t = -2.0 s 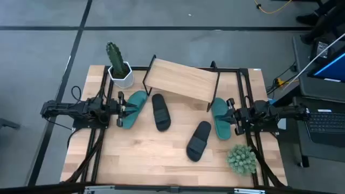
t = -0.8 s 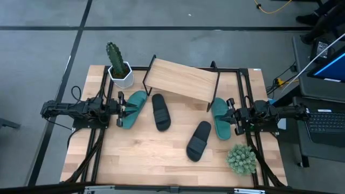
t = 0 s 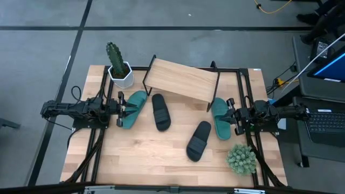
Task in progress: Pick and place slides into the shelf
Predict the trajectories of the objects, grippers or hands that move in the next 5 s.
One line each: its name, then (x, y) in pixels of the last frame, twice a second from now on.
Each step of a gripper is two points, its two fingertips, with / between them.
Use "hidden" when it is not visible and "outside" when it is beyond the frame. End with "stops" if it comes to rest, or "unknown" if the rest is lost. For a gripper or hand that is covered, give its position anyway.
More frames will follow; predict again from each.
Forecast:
robot's right gripper: (219, 119)/(219, 118) (219, 119)/(219, 118) (219, 119)/(219, 118) (219, 119)/(219, 118) (219, 119)/(219, 118) (219, 119)/(219, 118) (221, 116)/(221, 115) (219, 112)/(219, 112) (219, 117)/(219, 117) (218, 113)/(218, 113) (217, 108)/(217, 108)

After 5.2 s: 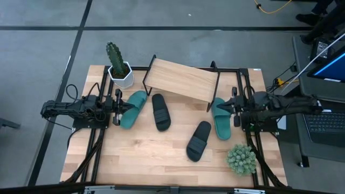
robot's right gripper: (216, 106)/(216, 106) (217, 105)/(217, 104) (216, 111)/(216, 111) (218, 120)/(218, 120) (223, 123)/(223, 123) (223, 126)/(224, 125) (226, 126)/(228, 120) (224, 122)/(227, 116) (222, 120)/(224, 114) (221, 116)/(223, 110) (222, 114)/(223, 109)

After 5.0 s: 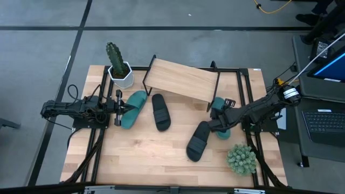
green slide sandal: (221, 118) (221, 117) (223, 116) (225, 116) (223, 112) (222, 109) (224, 107) (226, 100) (227, 90) (225, 82) (215, 77)
robot's right gripper: (222, 114)/(223, 109) (223, 114)/(223, 113) (225, 114)/(225, 114) (229, 111)/(229, 111) (227, 106)/(227, 106) (226, 103)/(226, 103) (227, 100)/(227, 100) (230, 93)/(230, 93) (233, 86)/(233, 86) (233, 75)/(233, 75) (221, 71)/(221, 70)

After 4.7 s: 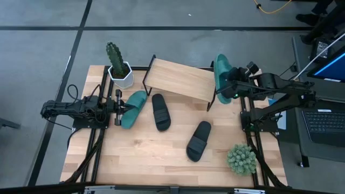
green slide sandal: (223, 78) (210, 77) (207, 79) (202, 75) (201, 78) (204, 82) (207, 85) stops
robot's right gripper: (229, 72)/(229, 72) (216, 71)/(216, 71) (210, 71)/(210, 71) (207, 69)/(207, 69) (204, 71)/(204, 71) (207, 75)/(207, 75) (210, 79)/(210, 79) (209, 79)/(210, 79) (209, 81)/(210, 80) stops

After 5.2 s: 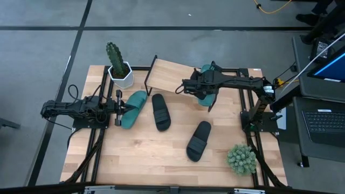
robot's right gripper: (206, 81)/(209, 76) (200, 79)/(202, 76) (210, 82)/(210, 82) (213, 97)/(213, 97) (209, 101)/(209, 100) (207, 109)/(207, 109) (211, 113)/(211, 113) (213, 115)/(213, 115) (212, 121)/(212, 121) stops

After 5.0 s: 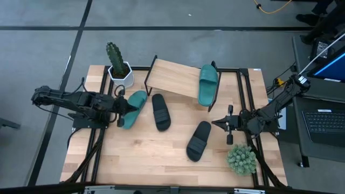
robot's left gripper: (137, 110)/(137, 110) (133, 116)/(133, 116) (133, 115)/(133, 115) (134, 112)/(134, 113) (132, 109)/(133, 114) (133, 108)/(134, 113) (132, 104)/(134, 109) (134, 103)/(135, 107) (136, 104)/(136, 107) (136, 105)/(136, 105) (134, 108)/(134, 108)

